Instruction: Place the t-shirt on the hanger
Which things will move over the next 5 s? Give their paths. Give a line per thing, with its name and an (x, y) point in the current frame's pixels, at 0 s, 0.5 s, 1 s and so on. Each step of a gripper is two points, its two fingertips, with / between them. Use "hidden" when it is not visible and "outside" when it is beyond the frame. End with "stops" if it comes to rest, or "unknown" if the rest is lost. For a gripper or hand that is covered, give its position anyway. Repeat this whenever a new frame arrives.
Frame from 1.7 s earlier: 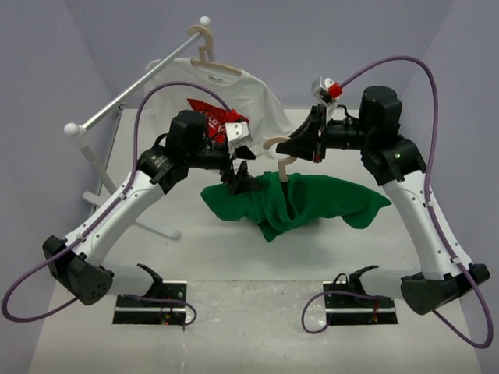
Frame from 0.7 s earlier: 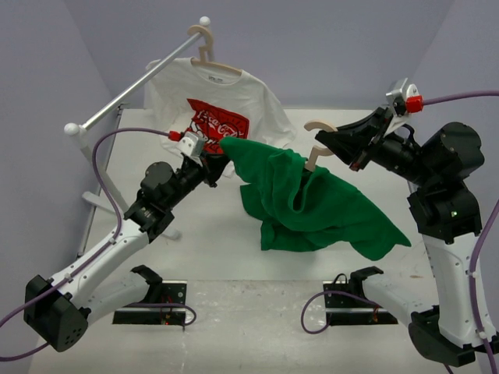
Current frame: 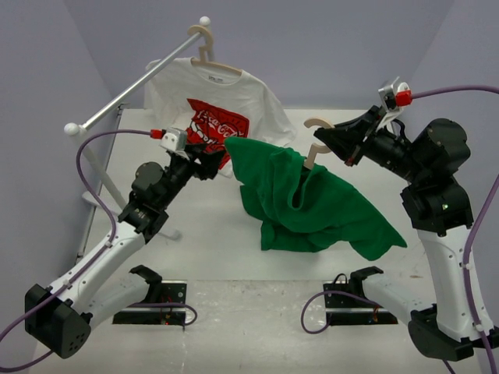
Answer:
green t-shirt: (310, 199) (308, 199) (306, 200) (302, 203) (297, 205) (288, 208) (290, 207) (292, 206) (270, 194) (246, 182) (246, 177)
beige wooden hanger: (306, 168) (305, 167) (305, 169) (307, 176) (302, 179) (294, 181) (295, 179) (295, 175) (275, 157) (254, 139) (249, 132)
robot's left gripper: (207, 144)/(224, 150) (242, 169)/(243, 170) (217, 149)/(217, 149) (194, 152)/(195, 152) (205, 131)/(226, 147) (286, 152)/(283, 176) (300, 160)/(298, 166) (301, 158)/(301, 158) (262, 127)/(262, 127) (251, 116)/(251, 116) (250, 113)/(251, 114)
robot's right gripper: (317, 130)/(318, 129) (315, 131)/(315, 130) (315, 131)/(316, 130) (319, 141)/(320, 140) (310, 143)/(310, 142) (299, 149)/(300, 148) (296, 148)/(296, 147) (294, 152)/(299, 131) (341, 138)/(370, 137) (316, 161)/(335, 157) (338, 149)/(338, 149)

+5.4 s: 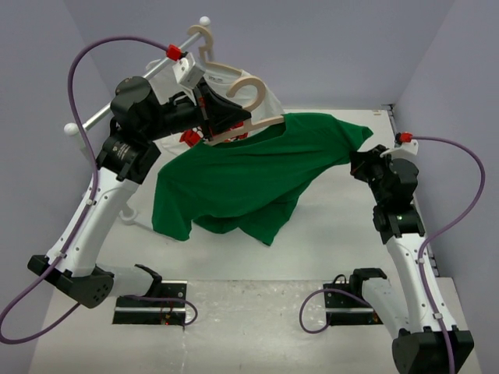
green t-shirt: (249, 175) (250, 180) (249, 187) (253, 191) (253, 192) (255, 186) (243, 174) (213, 161) (190, 149) (184, 149) (183, 154)
beige wooden hanger: (249, 129) (250, 139) (251, 151) (252, 159) (253, 160) (254, 147) (234, 125) (193, 105) (168, 89) (160, 95) (159, 102)
robot's left gripper: (250, 112)/(250, 112) (251, 111)/(252, 111) (259, 140)/(259, 140) (258, 149)/(258, 150) (260, 148)/(259, 148) (257, 95)/(263, 126) (139, 93)/(175, 90) (103, 142)/(140, 137) (78, 171)/(113, 157) (89, 172)/(124, 159) (95, 170)/(130, 158)
robot's right gripper: (353, 153)/(354, 153) (347, 148)/(372, 159) (321, 165)/(341, 139) (306, 175)/(310, 162) (300, 181)/(301, 173) (298, 170)/(299, 169) (283, 156)/(283, 155) (228, 129)/(229, 128) (196, 108)/(197, 107) (189, 122)/(190, 121) (187, 133)/(193, 129)

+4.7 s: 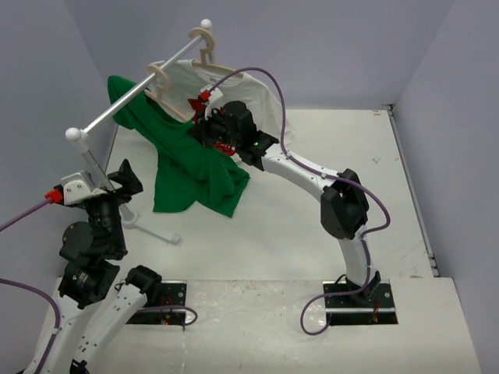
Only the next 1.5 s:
robot's left gripper: (90, 172)/(125, 159) (105, 166)/(141, 157) (128, 178)/(162, 174) (117, 192)/(150, 184)
robot's right gripper: (188, 132)/(189, 131) (193, 133)/(210, 121) (313, 149)/(346, 145) (377, 187)/(411, 195)

